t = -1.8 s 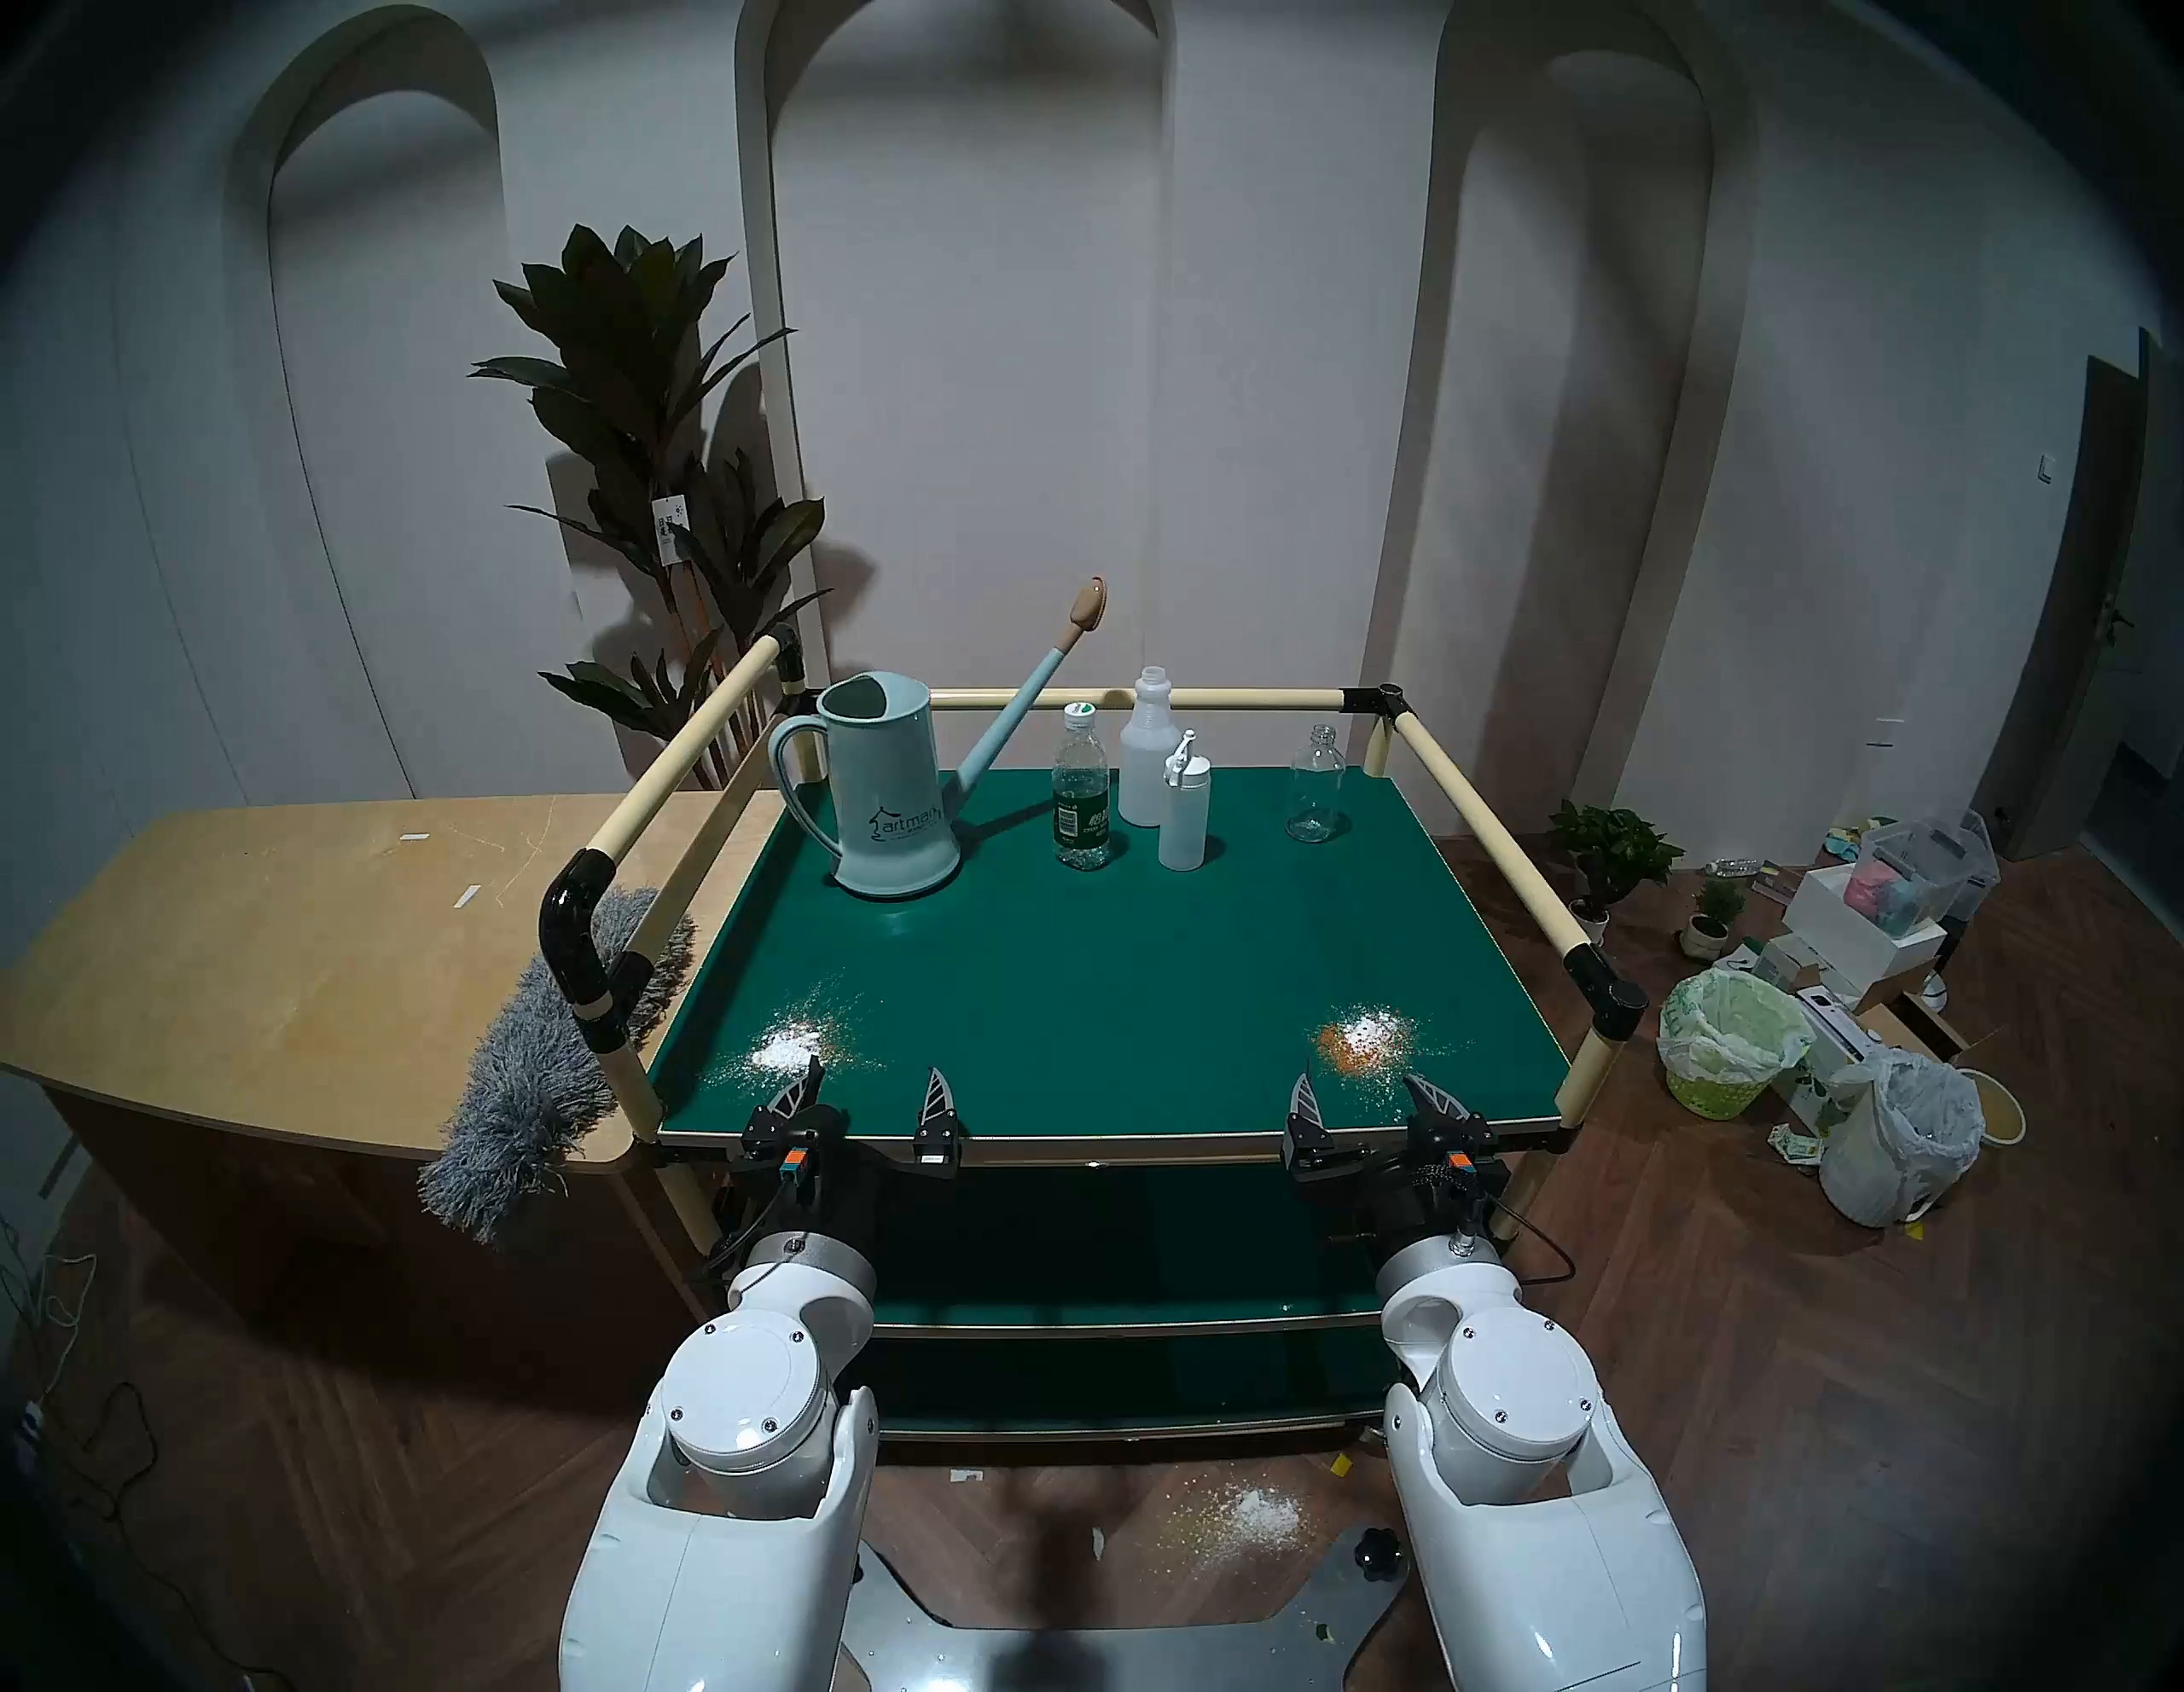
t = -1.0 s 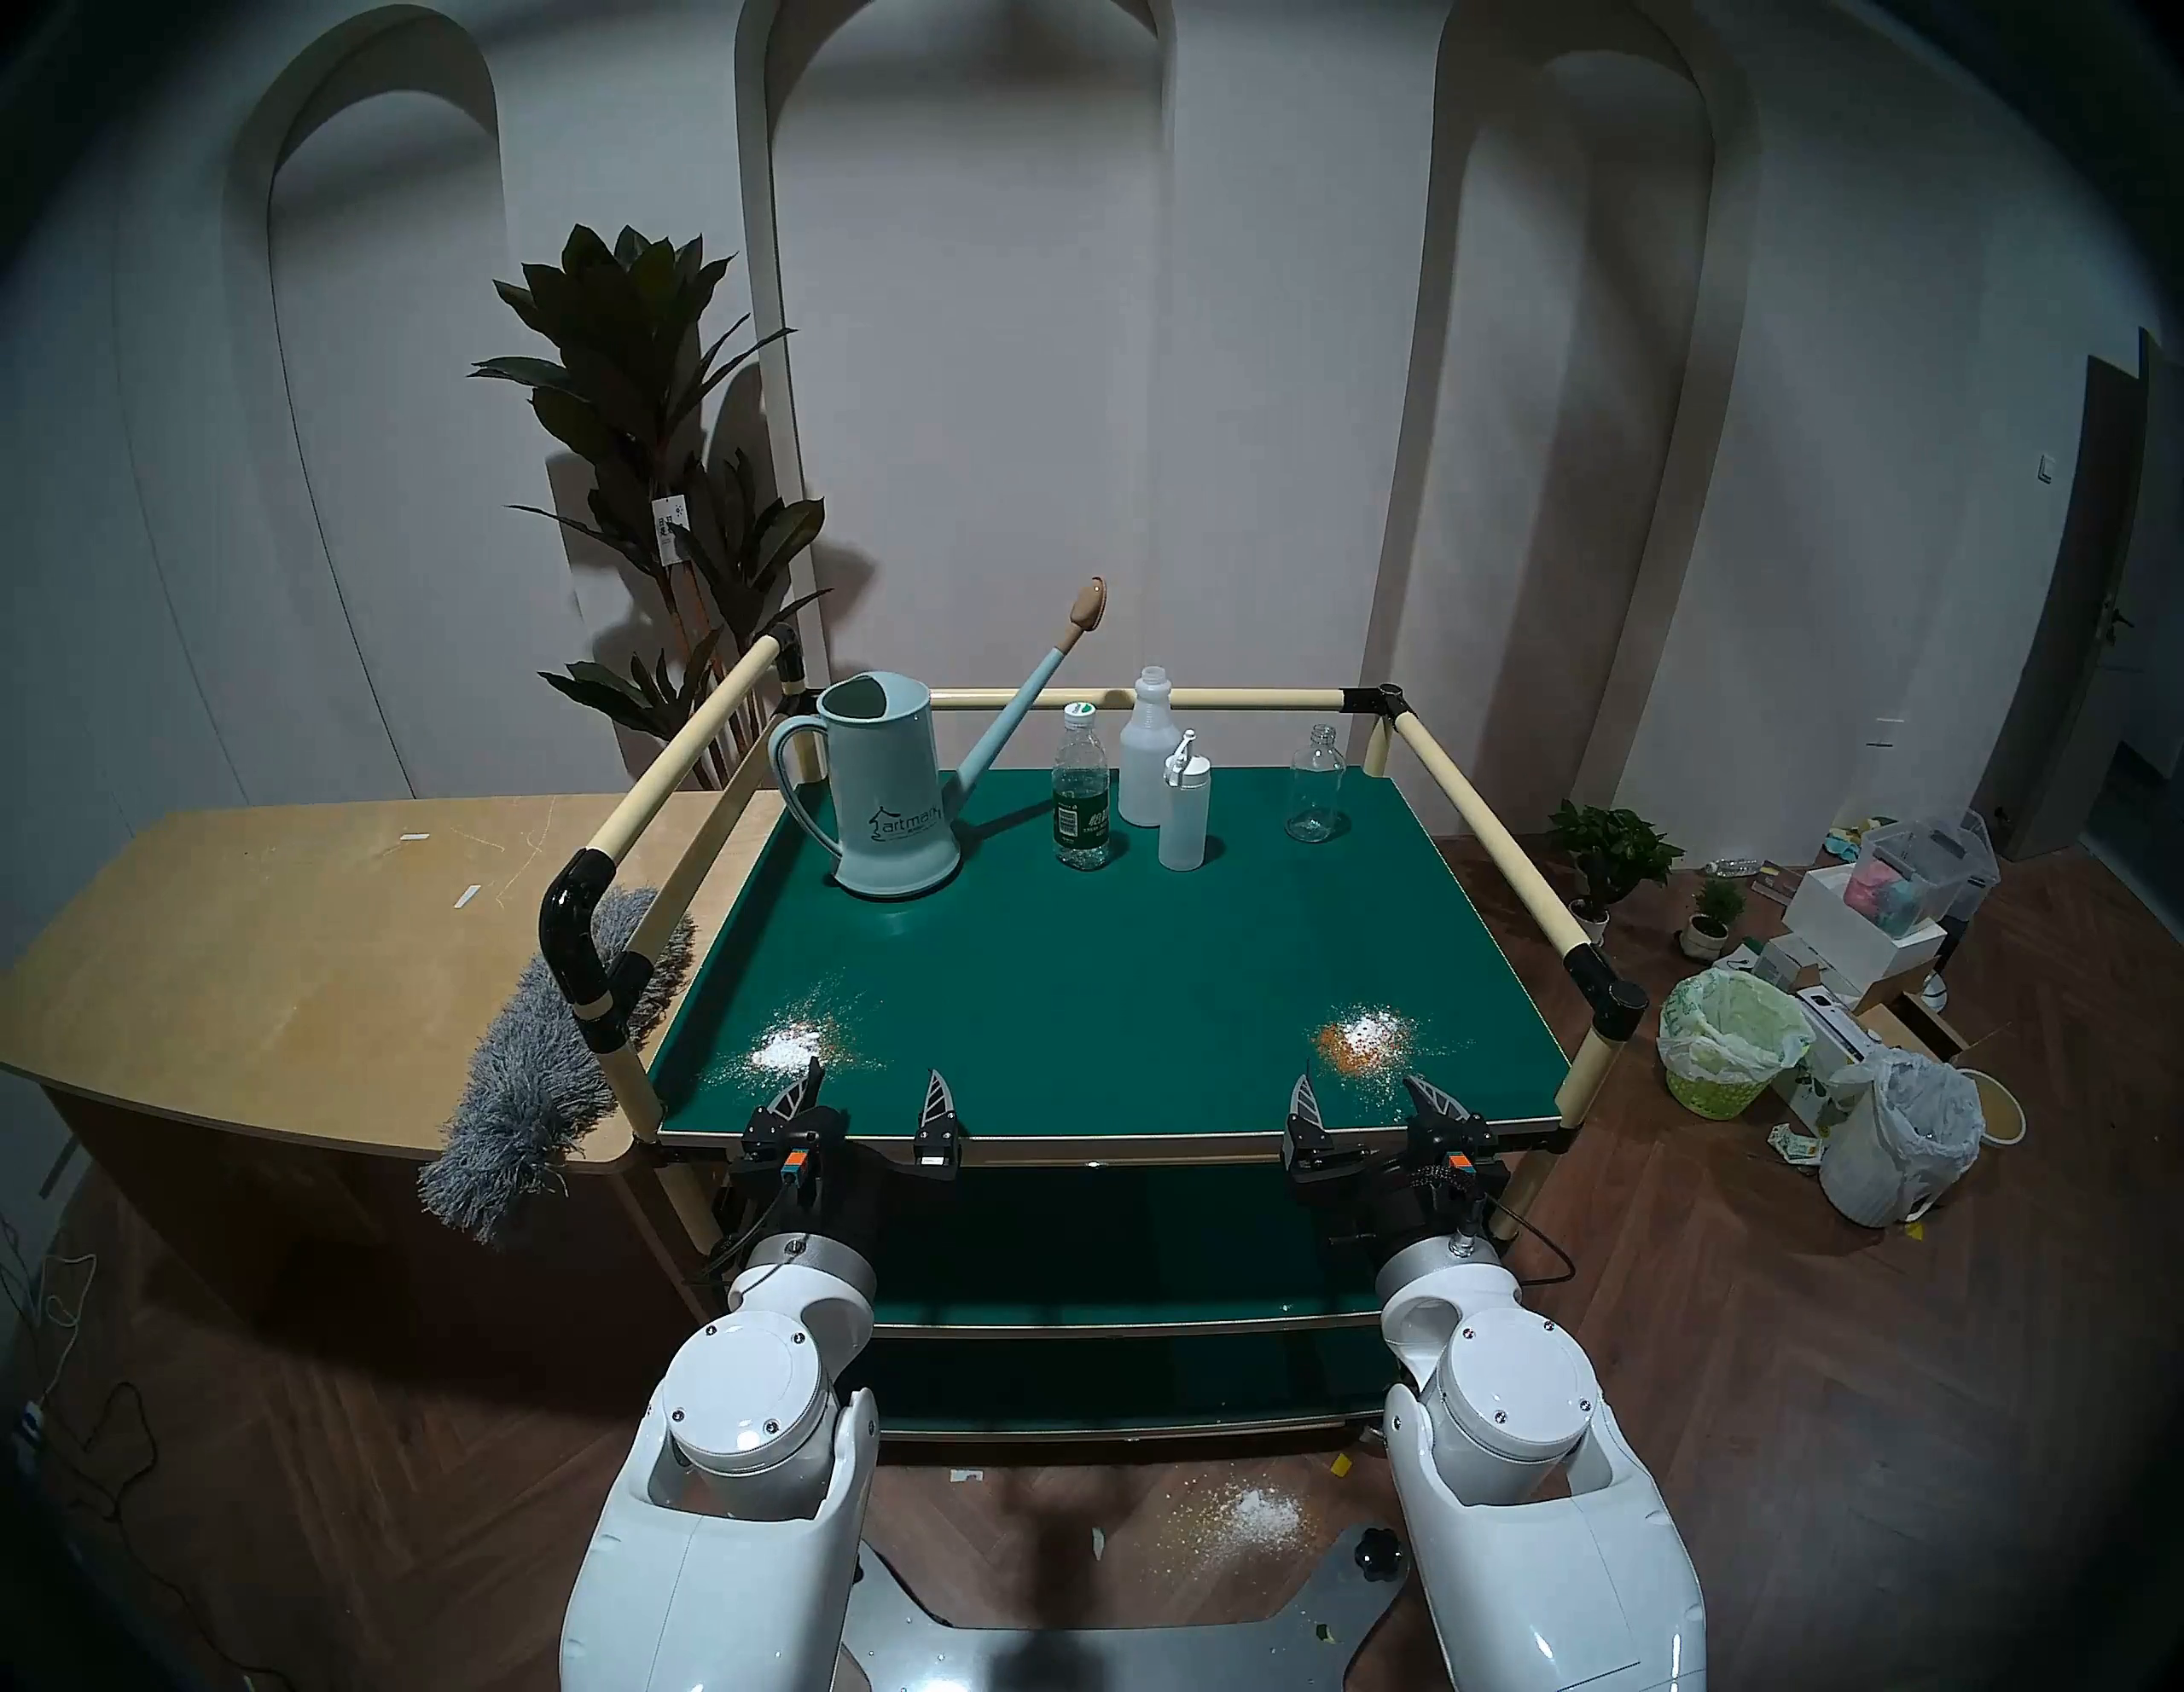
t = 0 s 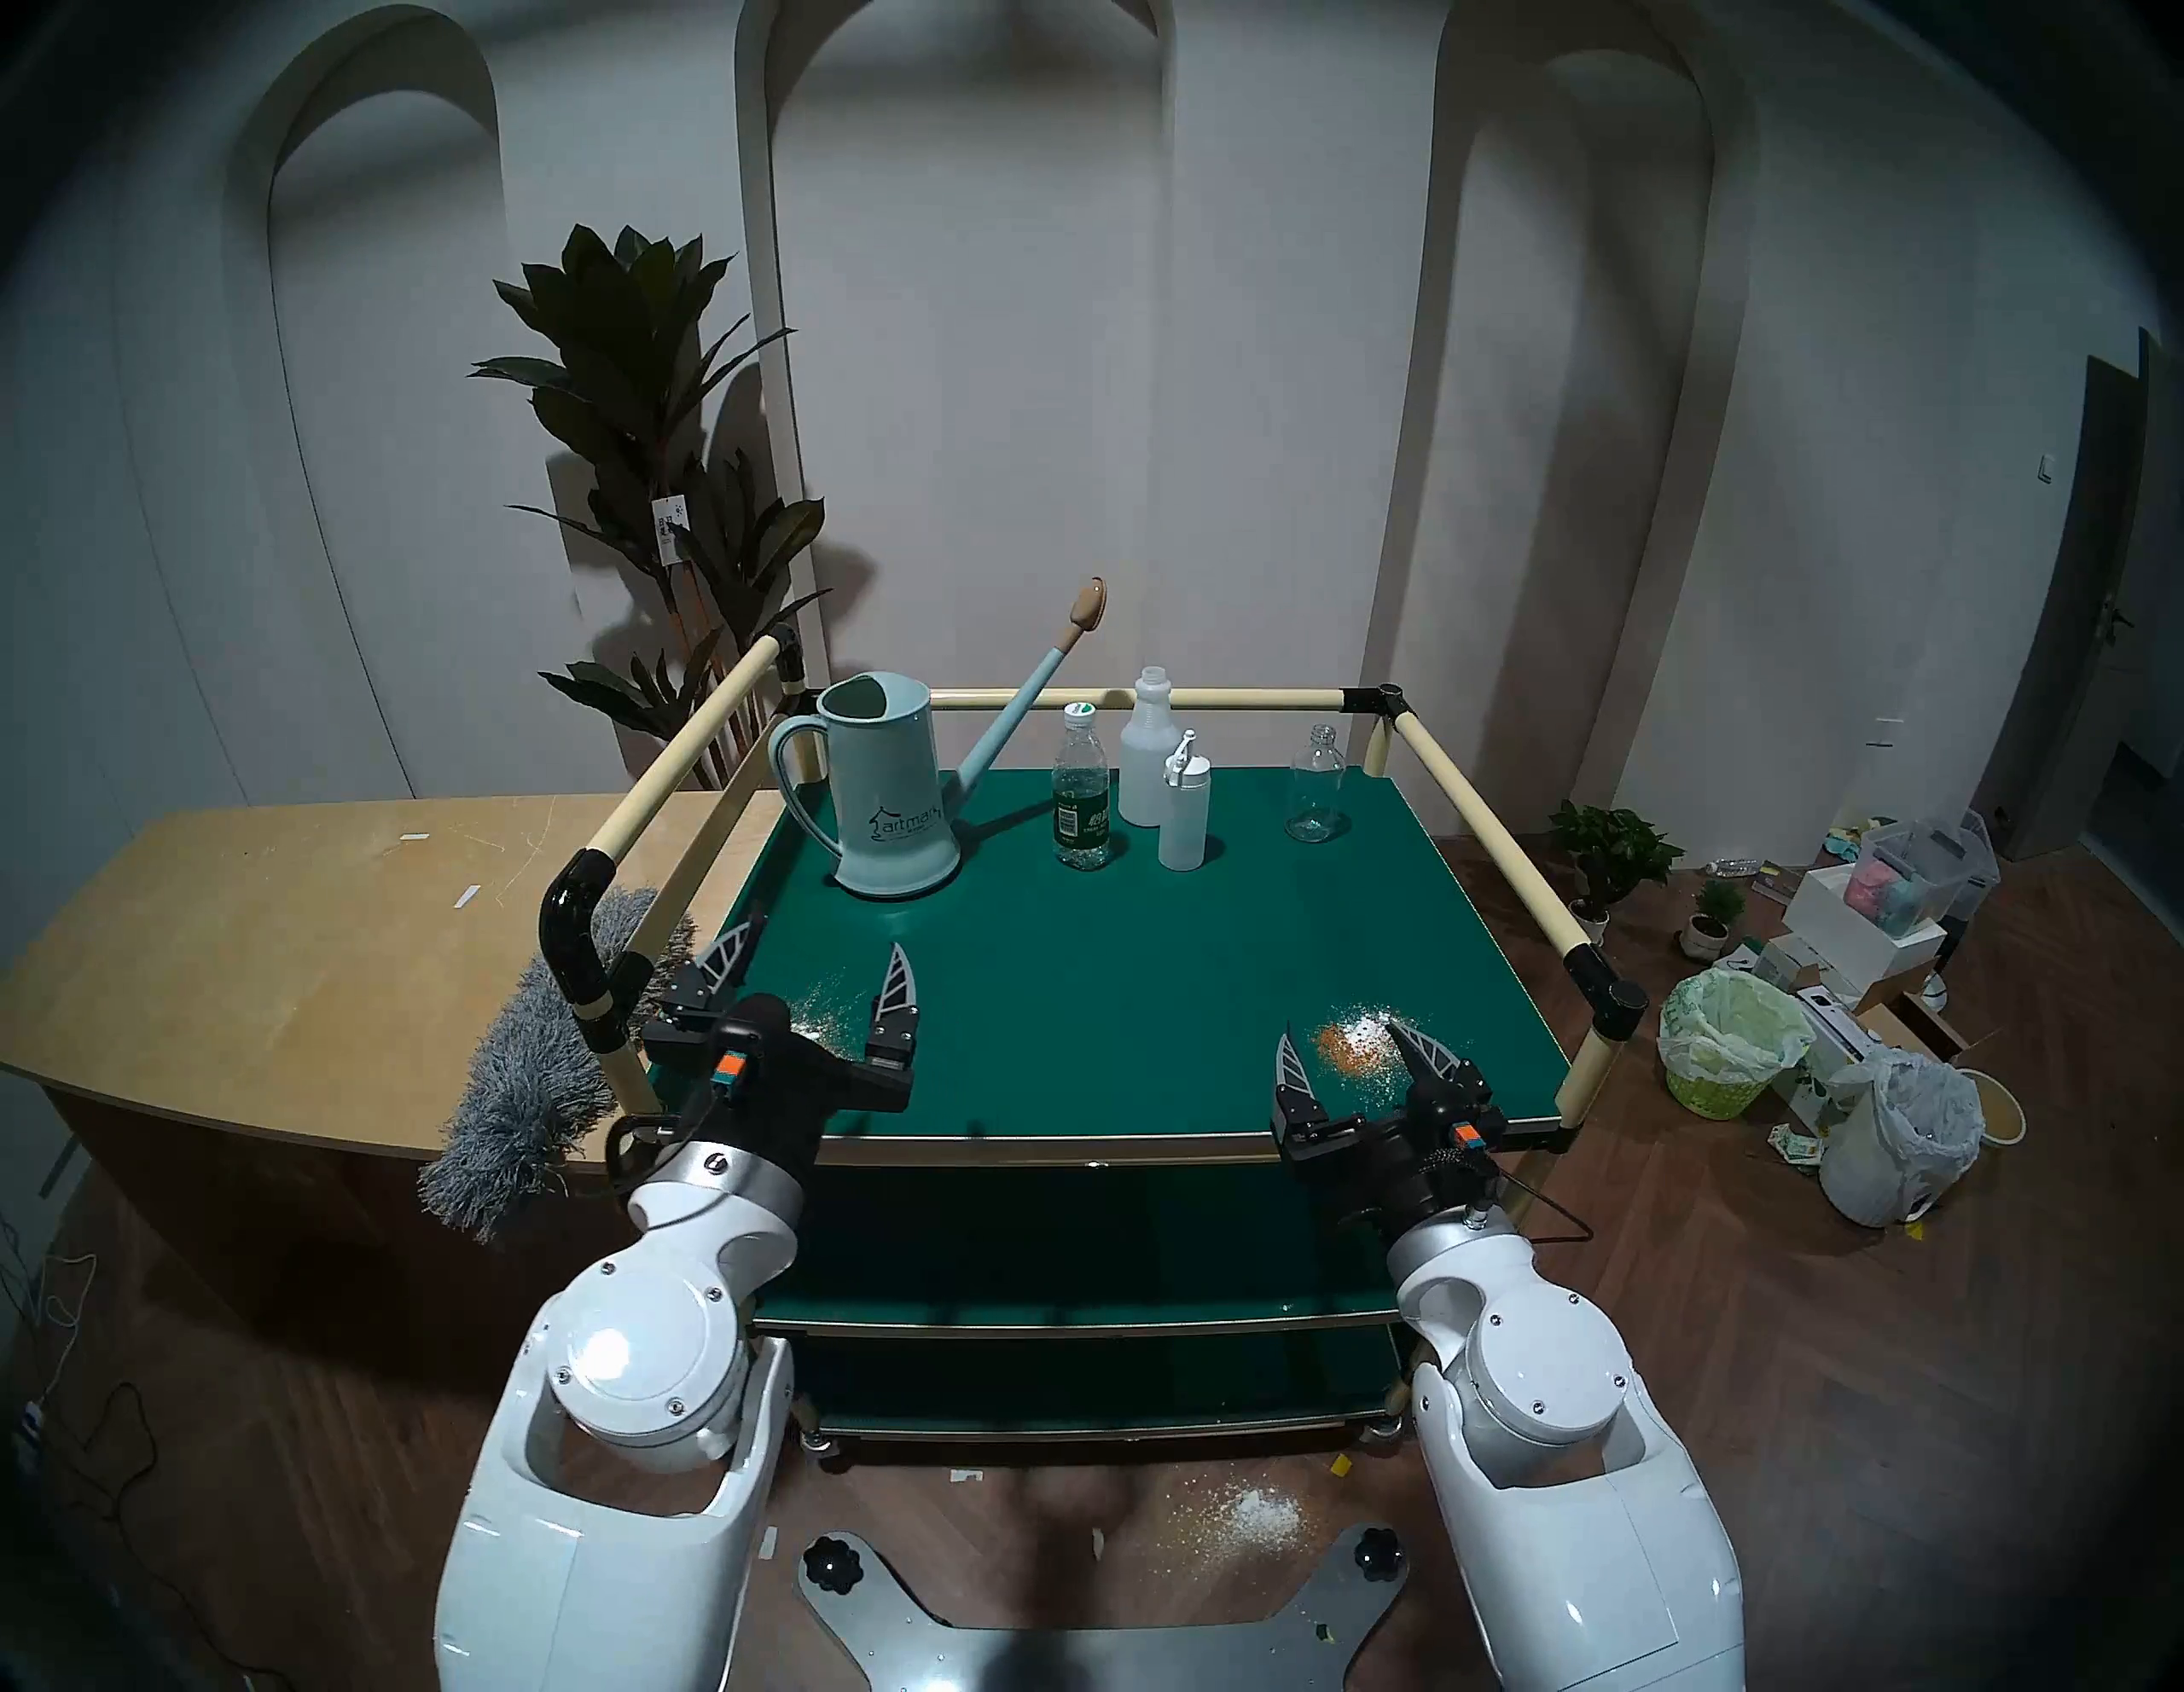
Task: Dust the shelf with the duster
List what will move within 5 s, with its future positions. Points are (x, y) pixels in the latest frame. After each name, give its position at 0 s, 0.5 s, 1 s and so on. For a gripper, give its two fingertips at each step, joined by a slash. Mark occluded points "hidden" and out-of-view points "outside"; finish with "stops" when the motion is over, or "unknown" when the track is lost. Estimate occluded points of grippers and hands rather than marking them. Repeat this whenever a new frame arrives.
robot's left gripper: (774, 918)/(894, 944) (599, 871)/(736, 894) (410, 971)/(550, 980) (306, 1180)/(414, 1169) (390, 1115)/(482, 1115) (444, 1101)/(533, 1120) (489, 1091)/(575, 1118) (485, 1091)/(571, 1116) (488, 1100)/(573, 1115) (509, 1102)/(592, 1116) (511, 1094)/(590, 1107)
robot's right gripper: (1387, 1026)/(1287, 1038) (1413, 1002)/(1312, 1015) (1425, 997)/(1326, 1011) (1439, 985)/(1340, 995) (1439, 983)/(1340, 992) (1439, 978)/(1341, 987) (1439, 962)/(1337, 972) (1423, 954)/(1321, 965) stops

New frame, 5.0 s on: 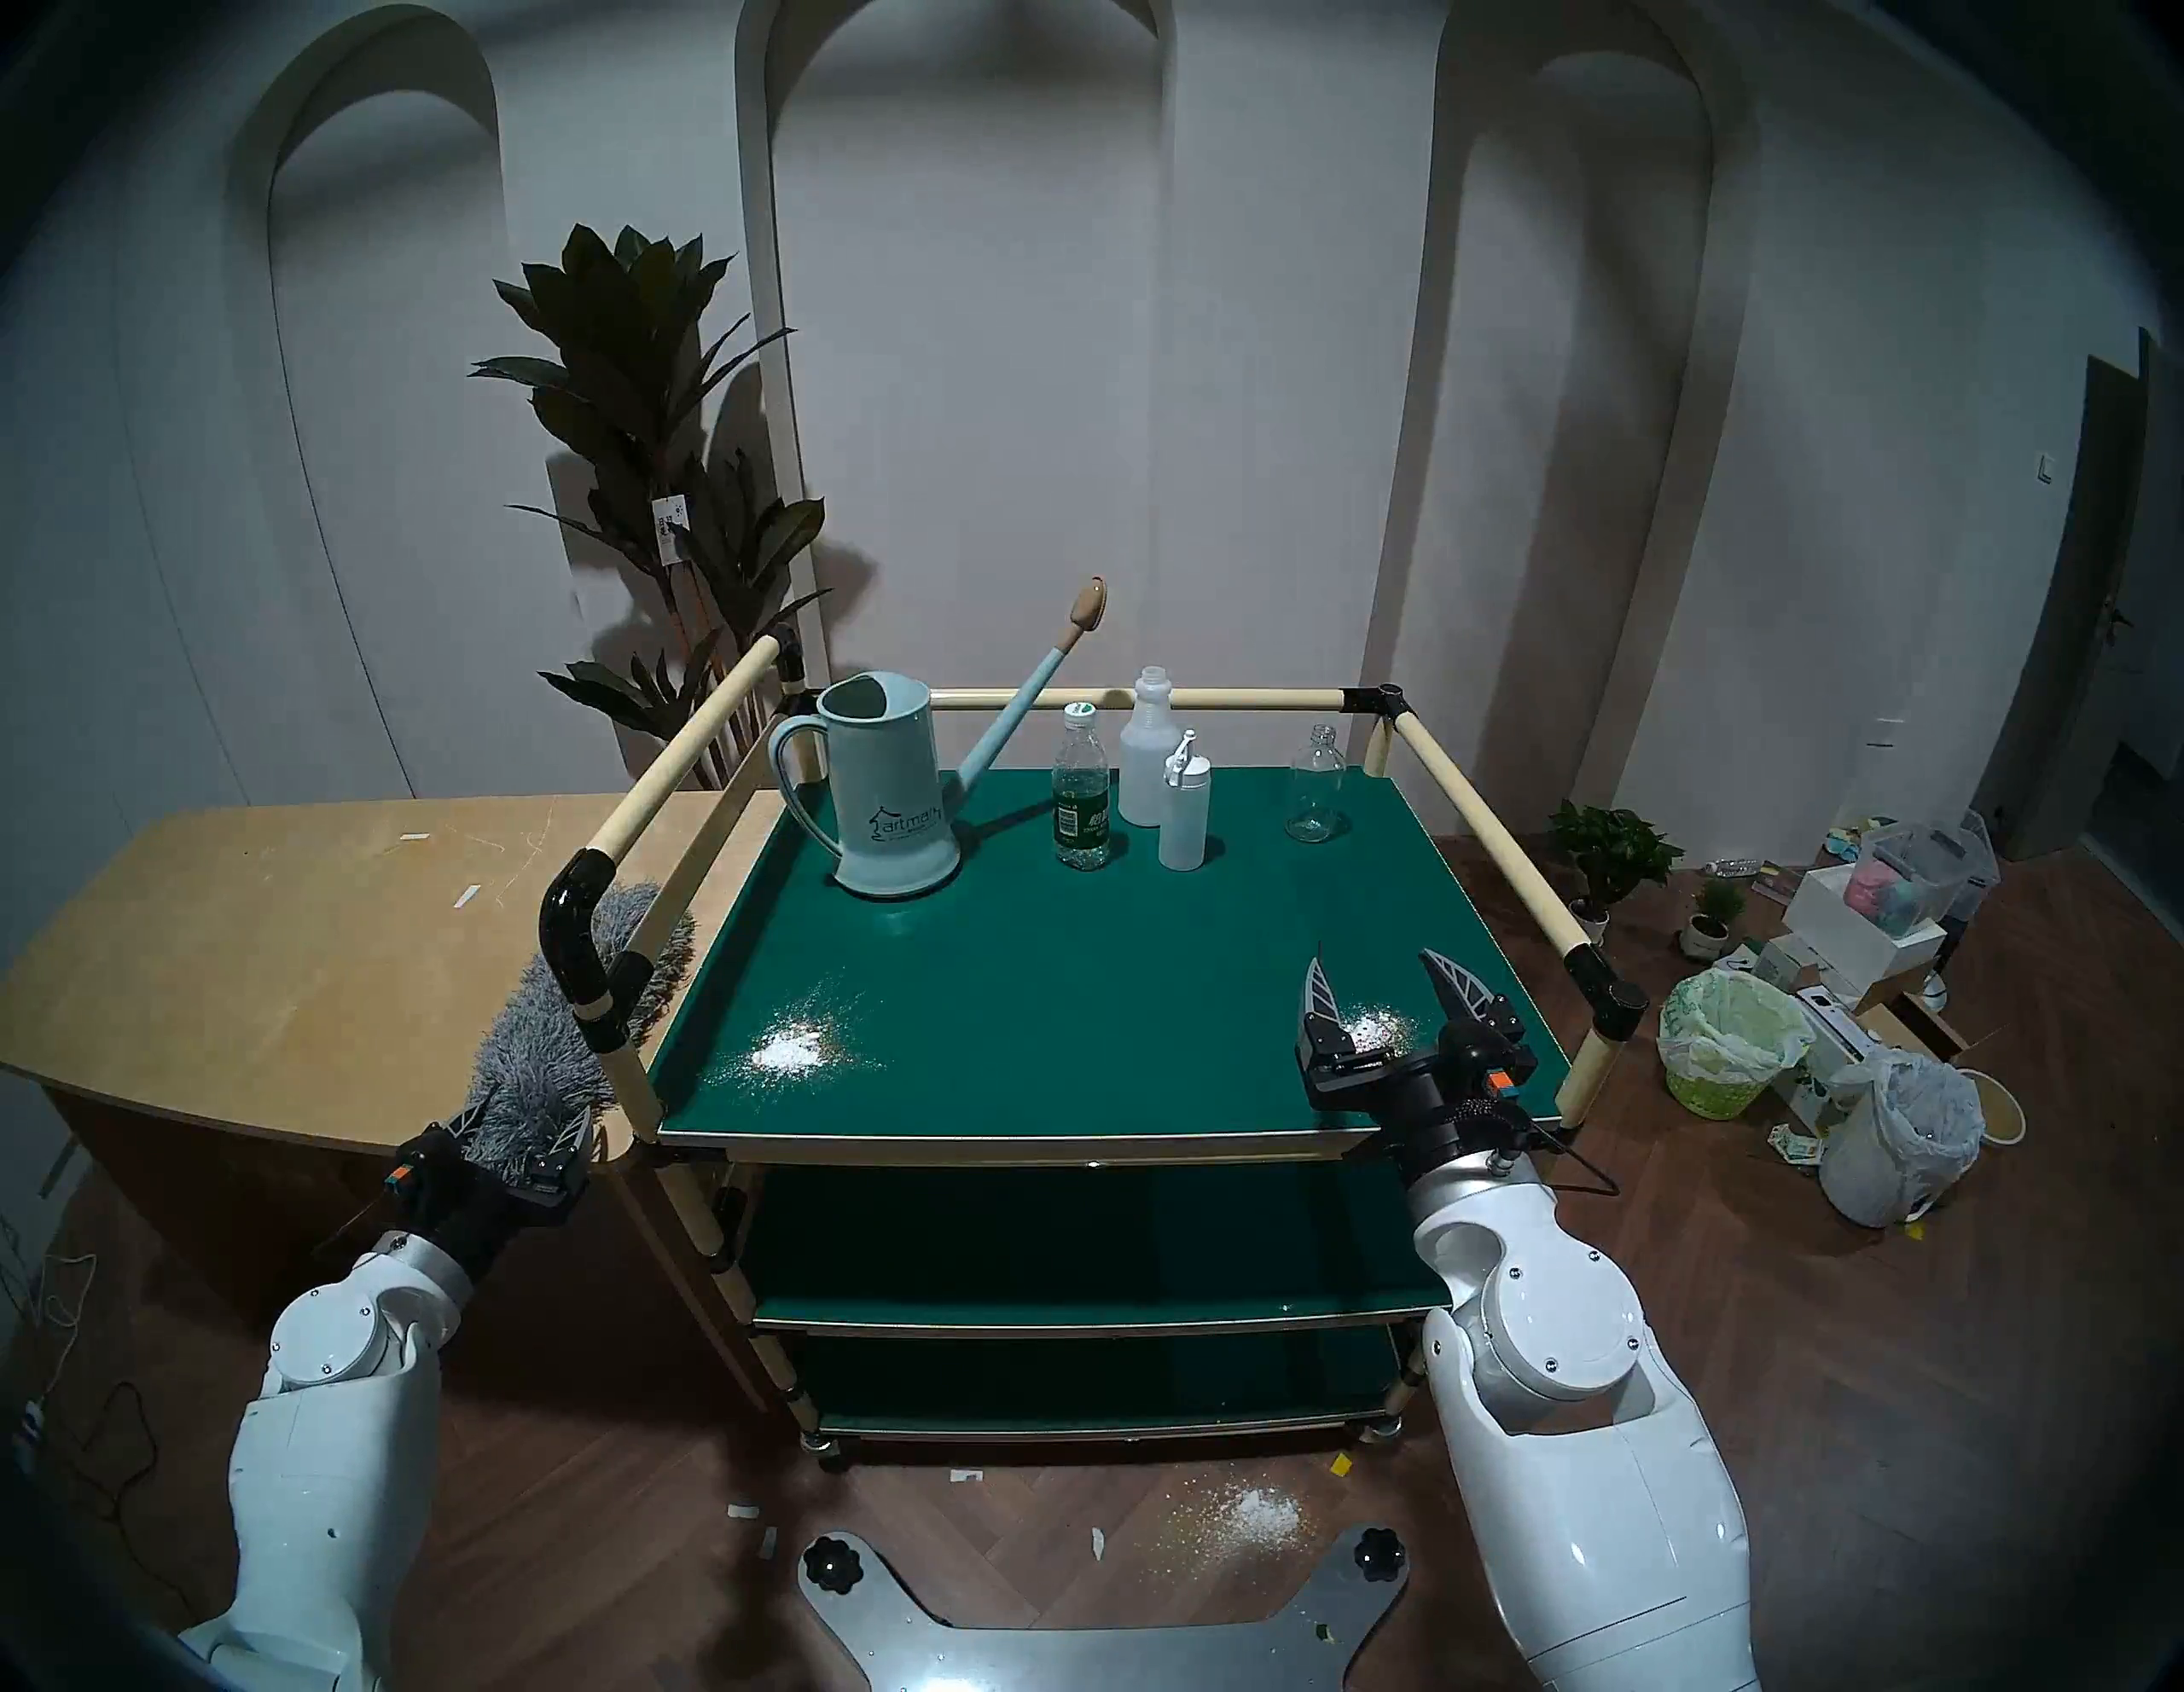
gray fluffy duster: (560, 1054) (567, 1044) (568, 1040) (569, 1035) (521, 1007) (455, 940) (386, 817) (412, 706) (565, 662) (699, 688) (740, 793)
robot's left gripper: (511, 1094)/(590, 1107) (517, 1109)/(595, 1120) (527, 1113)/(582, 1120) (540, 1116)/(563, 1118) (488, 1103)/(505, 1101) (416, 1025)/(420, 1025) (313, 902)/(317, 902) (312, 797)/(316, 797) (456, 749)/(460, 750) (611, 769)/(615, 770) (661, 860)/(665, 859)
robot's right gripper: (1421, 953)/(1317, 962) (1427, 953)/(1324, 960) (1431, 955)/(1328, 961) (1434, 954)/(1331, 960) (1434, 957)/(1331, 962) (1438, 959)/(1337, 962) (1449, 953)/(1349, 954) (1500, 887)/(1399, 885) (1551, 829)/(1449, 825) (1594, 812)/(1494, 804) (1606, 809)/(1510, 798)

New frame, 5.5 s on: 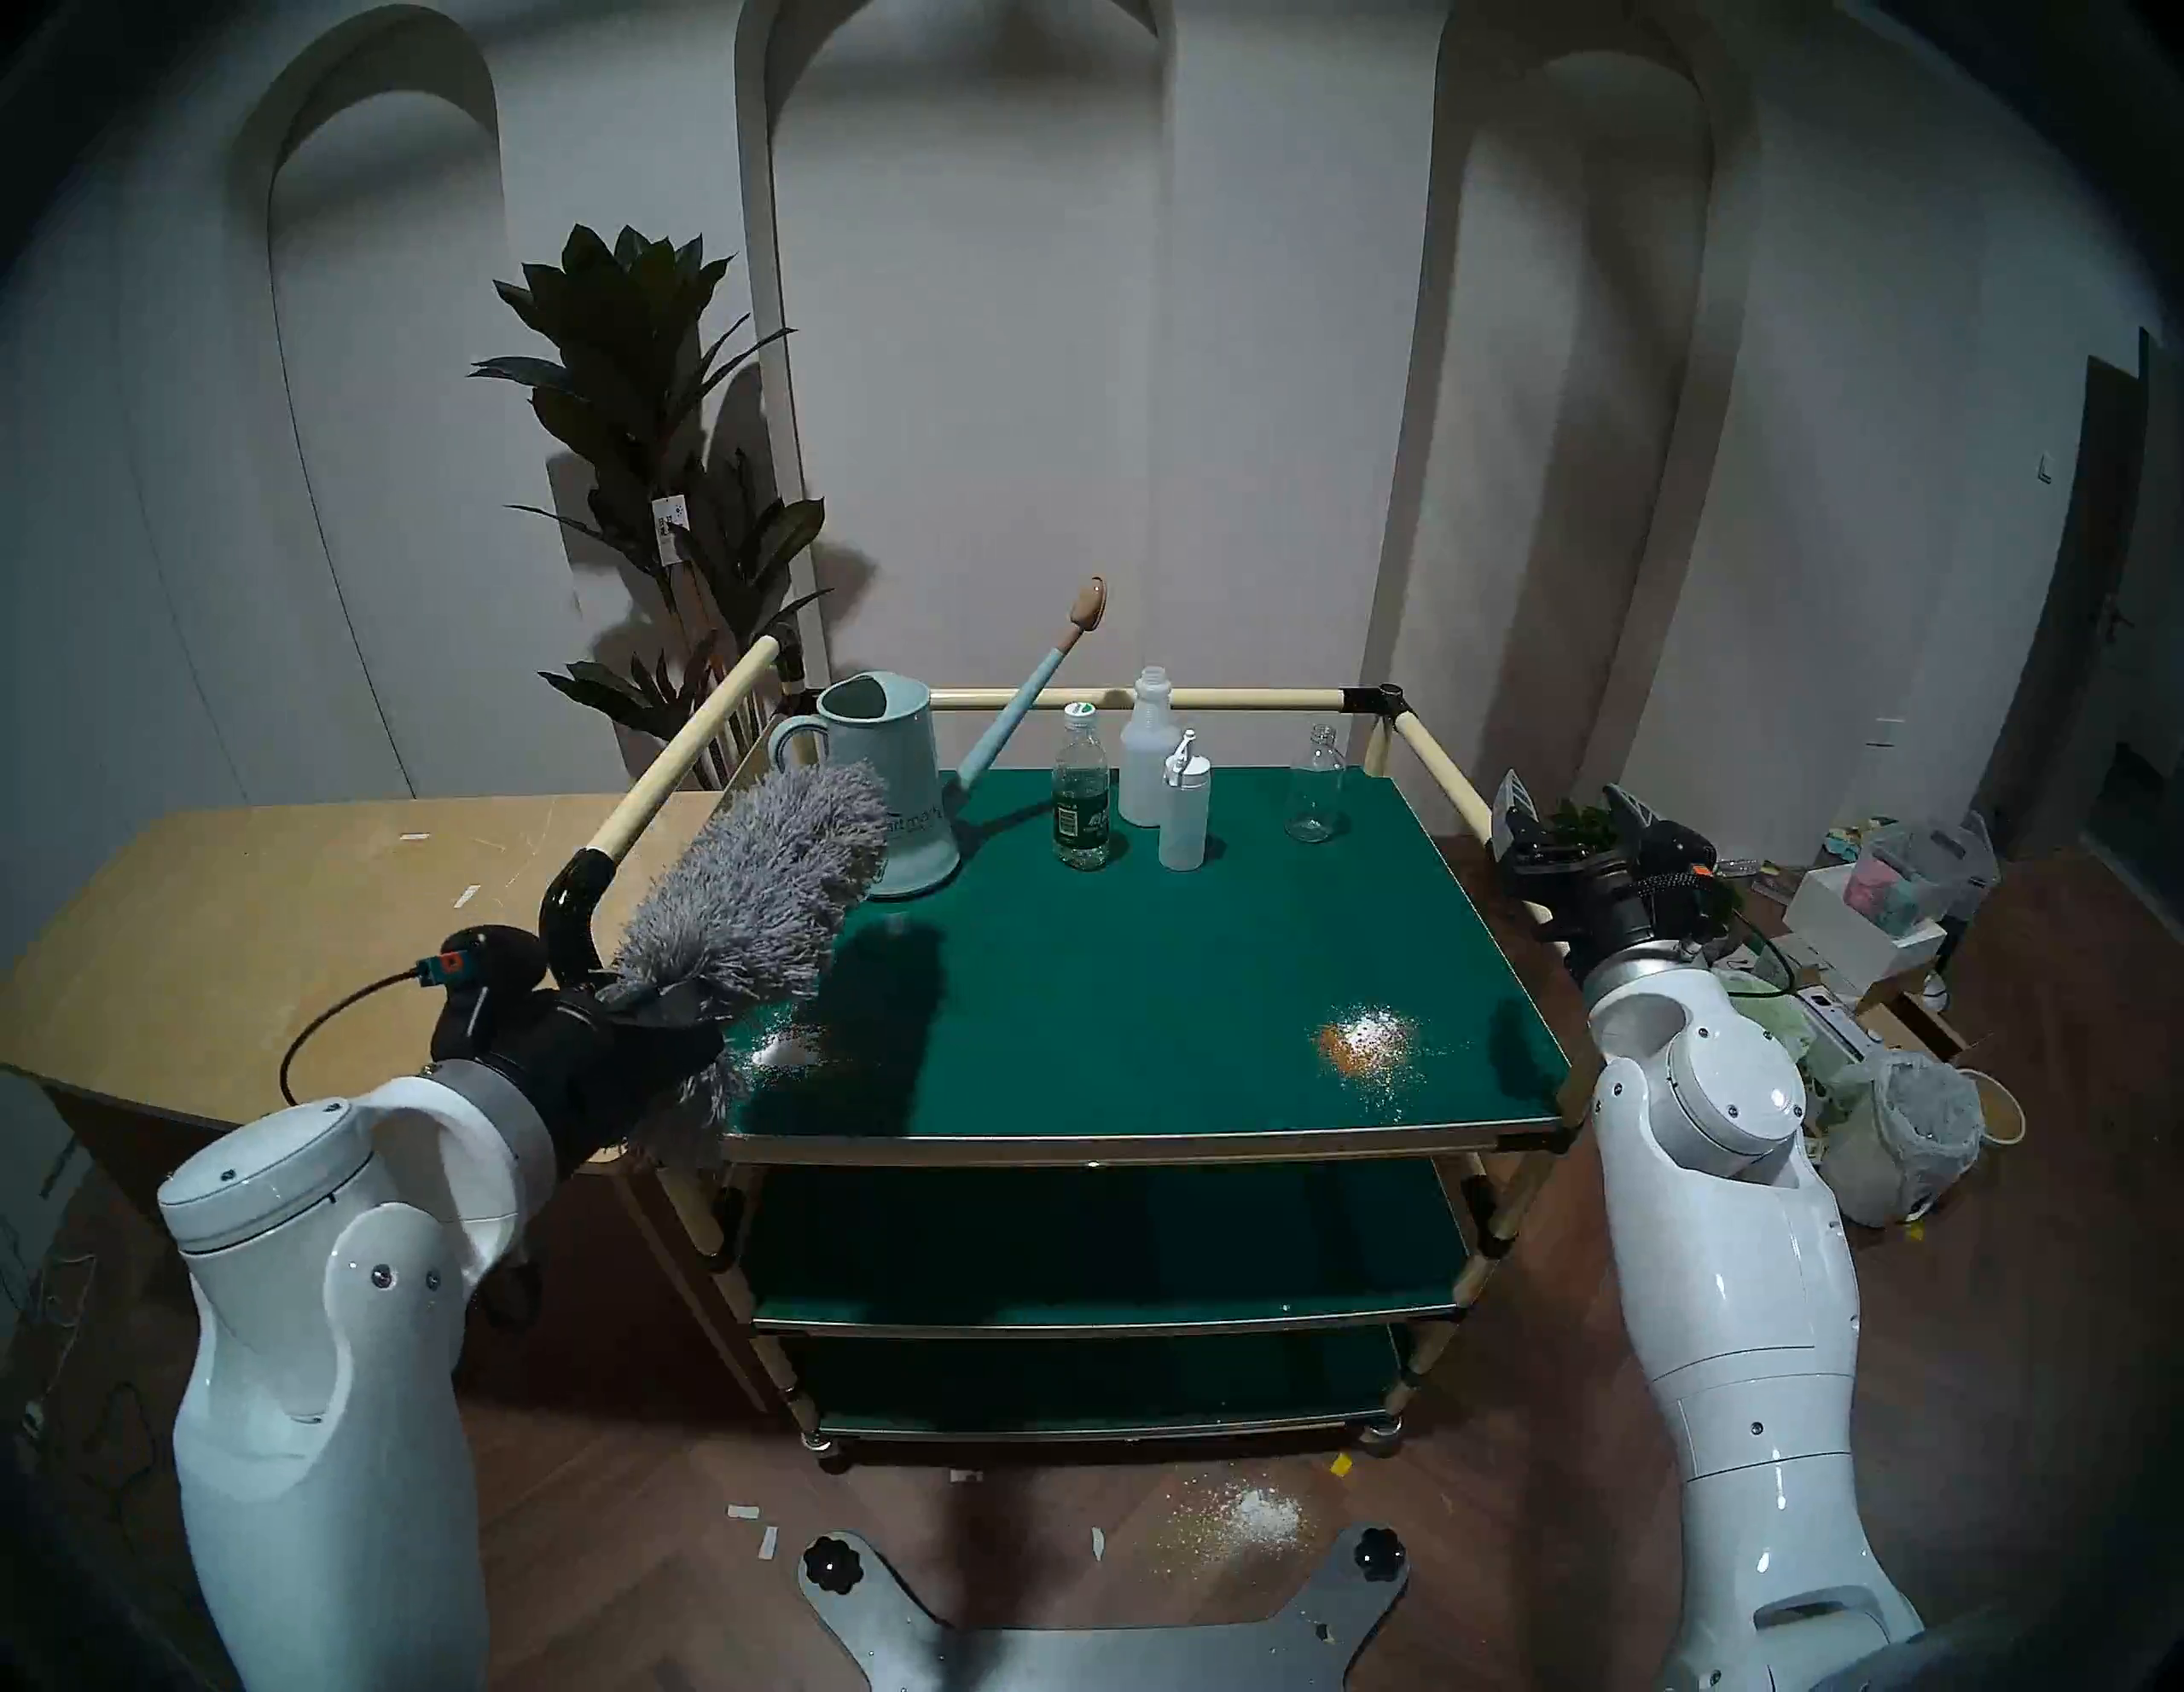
gray fluffy duster: (744, 931) (742, 989) (726, 1000) (676, 997) (674, 1002) (696, 982) (717, 999) (720, 1017) (727, 1031) (752, 1036) (775, 1045)
robot's left gripper: (684, 981)/(689, 980) (705, 1032)/(711, 1031) (703, 1082)/(708, 1082) (639, 1069)/(644, 1069) (632, 1104)/(637, 1104) (654, 1084)/(658, 1085) (677, 1098)/(682, 1098) (676, 1112)/(681, 1112) (716, 1121)/(720, 1122) (749, 1125)/(754, 1126) (776, 1137)/(780, 1138)
robot's right gripper: (1605, 786)/(1512, 774) (1573, 760)/(1481, 749) (1533, 743)/(1439, 739) (1489, 747)/(1390, 749) (1463, 742)/(1361, 744) (1473, 747)/(1368, 746) (1487, 744)/(1382, 741) (1493, 747)/(1389, 742) (1508, 750)/(1406, 741) (1527, 747)/(1425, 735) (1544, 739)/(1442, 726)

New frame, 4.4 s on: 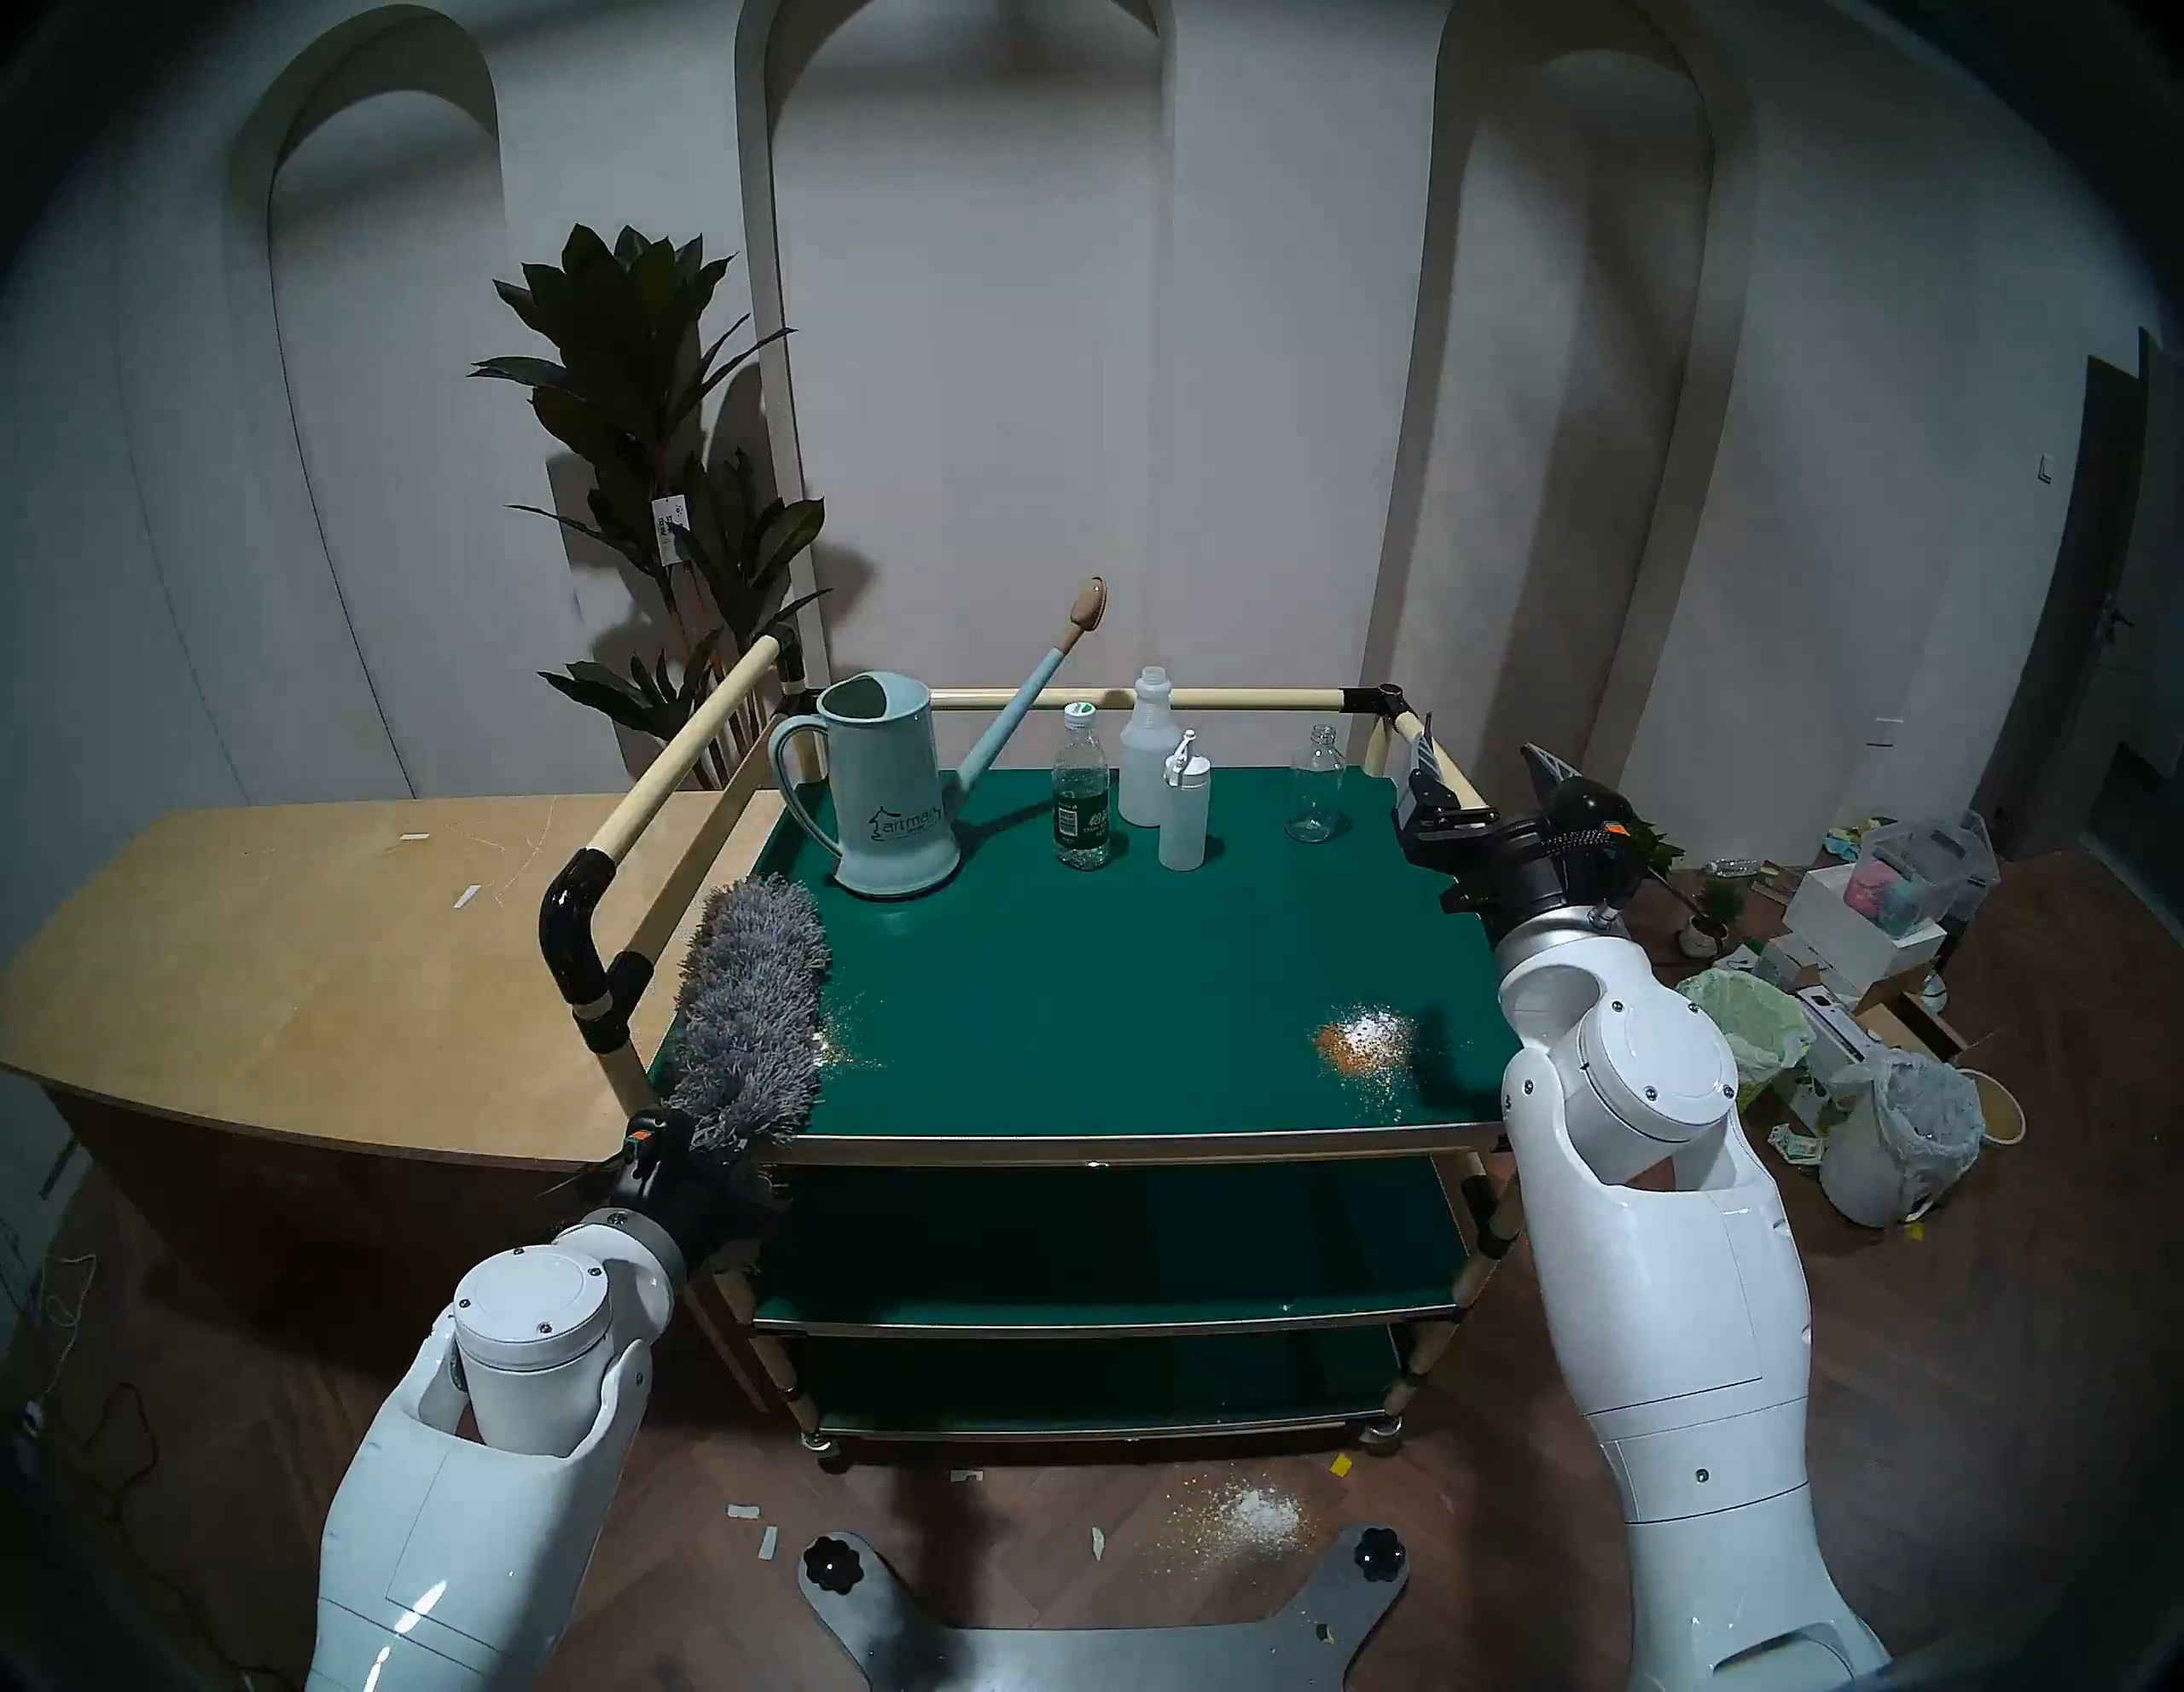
gray fluffy duster: (747, 1034) (771, 1043) (794, 1052) (837, 1054) (887, 1051) (938, 1051) (990, 1050) (1041, 1049) (1092, 1048) (1151, 1062) (1191, 1064)
robot's left gripper: (742, 1123)/(747, 1124) (770, 1135)/(774, 1136) (800, 1140)/(804, 1141) (842, 1137)/(845, 1138) (893, 1133)/(896, 1134) (943, 1136)/(947, 1137) (990, 1125)/(993, 1126) (1036, 1126)/(1039, 1127) (1091, 1128)/(1095, 1129) (1142, 1149)/(1146, 1151) (1179, 1150)/(1183, 1151)
robot's right gripper: (1523, 748)/(1421, 737) (1540, 741)/(1438, 728) (1561, 737)/(1459, 722) (1578, 743)/(1476, 727) (1606, 758)/(1506, 737) (1637, 764)/(1538, 742) (1660, 767)/(1562, 742) (1683, 769)/(1586, 742) (1698, 773)/(1602, 745) (1728, 779)/(1633, 748) (1759, 794)/(1666, 760)

